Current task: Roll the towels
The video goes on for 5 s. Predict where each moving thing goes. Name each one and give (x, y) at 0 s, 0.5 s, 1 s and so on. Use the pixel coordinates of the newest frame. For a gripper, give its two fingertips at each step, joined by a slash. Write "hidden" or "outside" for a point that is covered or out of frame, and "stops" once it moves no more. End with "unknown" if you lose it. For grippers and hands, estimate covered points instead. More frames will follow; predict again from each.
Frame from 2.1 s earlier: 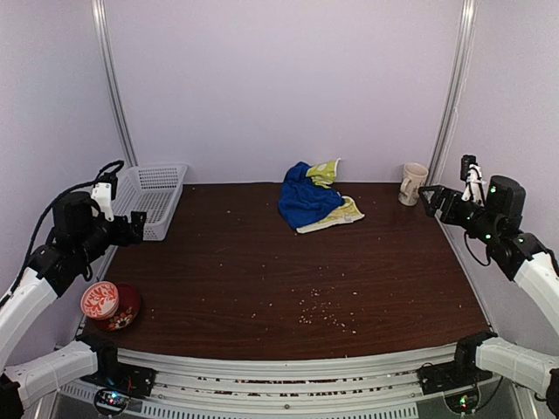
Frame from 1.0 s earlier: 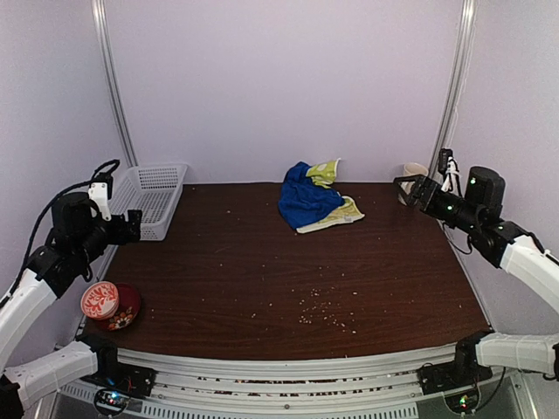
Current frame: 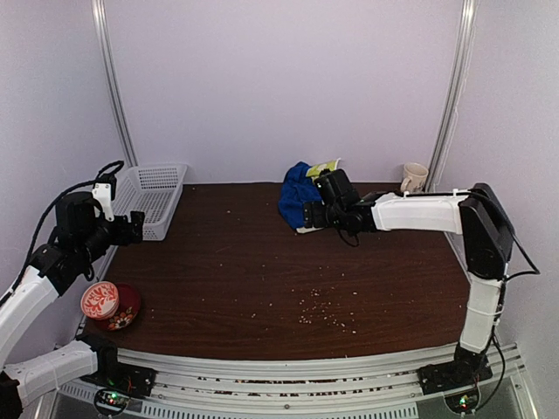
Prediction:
blue towel: (306, 198) (306, 198) (306, 198) (318, 195) (333, 190) (343, 188) (337, 194) (337, 194) (346, 176) (344, 162) (334, 172)
green patterned towel: (331, 199) (331, 199) (331, 199) (343, 193) (357, 186) (366, 184) (358, 198) (358, 199) (366, 197) stops
robot's left gripper: (109, 213)/(144, 215) (110, 213)/(144, 215) (110, 214)/(145, 215) (111, 214)/(145, 216) (112, 214)/(146, 216) (112, 214)/(146, 216) (112, 214)/(146, 216) (112, 214)/(146, 216) (112, 214)/(146, 216) (112, 214)/(146, 216) (125, 216)/(157, 220)
robot's right gripper: (309, 211)/(341, 209) (326, 199)/(347, 205) (324, 201)/(339, 207) (333, 203)/(333, 203) (370, 143)/(370, 143) (370, 149)/(373, 150) (365, 169)/(376, 172) (366, 182)/(367, 182) (375, 138)/(376, 138) (374, 118)/(375, 118) (332, 91)/(332, 91)

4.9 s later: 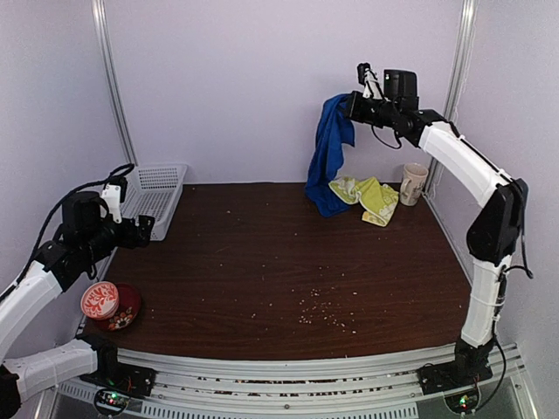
blue towel: (328, 159) (357, 224) (382, 278) (387, 282) (392, 285) stops
robot's left gripper: (121, 215)/(154, 220) (139, 214)/(169, 216) (206, 240)/(236, 250) (296, 276)/(321, 297) (336, 312)/(354, 327) (352, 328)/(365, 338) (357, 350)/(369, 359) (353, 365)/(365, 372) (357, 366)/(369, 373) (363, 366)/(372, 370) (370, 364)/(371, 364)
robot's right gripper: (337, 102)/(337, 103) (390, 47)/(390, 47) (409, 164)/(410, 164) (447, 185)/(447, 185) (465, 206)/(466, 206) (468, 209)/(469, 209) (465, 208)/(466, 208) stops

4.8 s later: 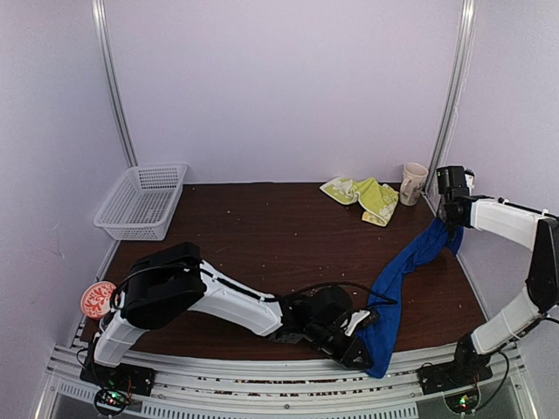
blue towel: (395, 289) (387, 286) (349, 280) (295, 249) (269, 261) (259, 275) (261, 277) (262, 279) (262, 277) (254, 253) (247, 270)
robot's left gripper: (368, 365)/(372, 366) (360, 352)/(361, 352) (282, 256)/(284, 256) (163, 218)/(165, 219) (171, 229)/(172, 230) (176, 233)/(177, 233) (178, 235)/(179, 236) (178, 235)/(179, 235) (178, 235)/(179, 236) (168, 191)/(169, 192) (155, 210)/(156, 211)
robot's right gripper: (461, 209)/(462, 209) (459, 209)/(459, 209) (423, 198)/(424, 198) (395, 207)/(397, 208) (372, 236)/(391, 233) (365, 222)/(390, 221) (360, 234)/(381, 235) (360, 237)/(379, 238) (369, 240)/(369, 240) (373, 176)/(373, 176) (378, 249)/(395, 247)

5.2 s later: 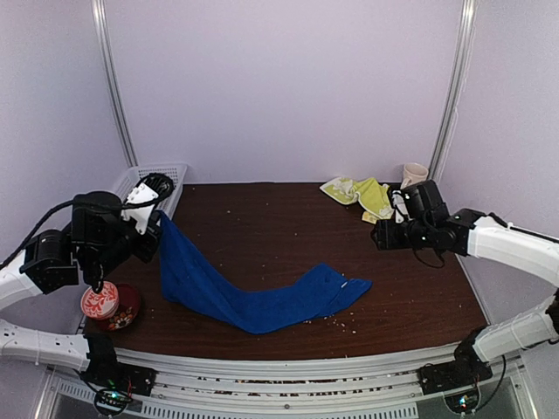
blue towel: (246, 299) (256, 303) (256, 303) (257, 298) (260, 289) (272, 232) (296, 262) (303, 265) stops
robot's left gripper: (159, 213)/(160, 214) (169, 226)/(170, 227) (168, 226)/(169, 227) (168, 226)/(169, 227) (172, 225)/(173, 226) (171, 191)/(173, 192) (186, 232)/(187, 233) (197, 242)/(198, 243) (202, 249)/(203, 250) (212, 258)/(212, 259) (210, 255)/(211, 256)
robot's right gripper: (371, 235)/(393, 233) (320, 247)/(337, 243) (310, 261)/(326, 256) (310, 270)/(323, 264) (325, 258)/(325, 258) (388, 181)/(389, 181) (389, 247)/(390, 247) (382, 258)/(396, 257) (337, 258)/(354, 250) (249, 271)/(257, 248) (228, 274)/(235, 252)

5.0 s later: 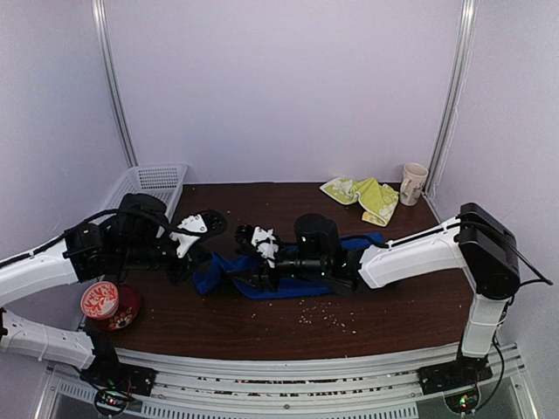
blue towel: (302, 267) (302, 267) (303, 268) (308, 268) (310, 269) (310, 269) (310, 269) (310, 269) (309, 268) (295, 264) (291, 265)
robot's left gripper: (210, 255)/(210, 256) (208, 253)/(209, 254) (203, 241)/(216, 266) (206, 236)/(224, 273) (214, 224)/(225, 263) (238, 231)/(239, 257) (245, 241)/(242, 258) (245, 248)/(243, 256) (234, 235)/(234, 236) (192, 211)/(192, 212) (180, 228)/(181, 229)
robot's right gripper: (228, 275)/(234, 253) (222, 273)/(227, 260) (235, 254)/(235, 254) (252, 239)/(252, 238) (259, 242)/(259, 242) (263, 240)/(263, 240) (263, 240)/(263, 240) (262, 241)/(262, 241) (263, 242)/(266, 239) (287, 247)/(315, 214) (352, 254)/(378, 231)

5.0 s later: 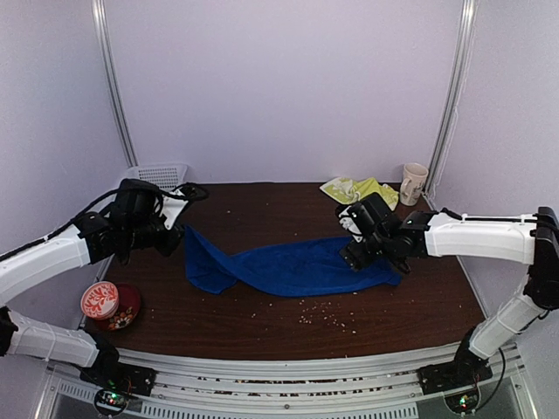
blue towel: (291, 265) (291, 265) (291, 265) (291, 265) (291, 265) (290, 265) (283, 259) (265, 236) (285, 213) (293, 235) (297, 238)
robot's left gripper: (181, 227)/(181, 228) (178, 232)/(179, 233) (176, 232)/(177, 232) (173, 231)/(174, 231) (177, 233)/(177, 233) (177, 233)/(177, 233) (171, 227)/(172, 228) (156, 182)/(157, 183) (131, 166)/(132, 166) (186, 194)/(187, 195) (199, 204)/(200, 205)
robot's right gripper: (348, 253)/(375, 229) (380, 271)/(398, 252) (386, 258)/(406, 240) (386, 288)/(399, 263) (393, 293)/(401, 271) (396, 281)/(396, 281) (403, 252)/(403, 252) (421, 189)/(421, 189) (450, 163)/(450, 163) (404, 187)/(404, 187) (394, 200)/(394, 200)

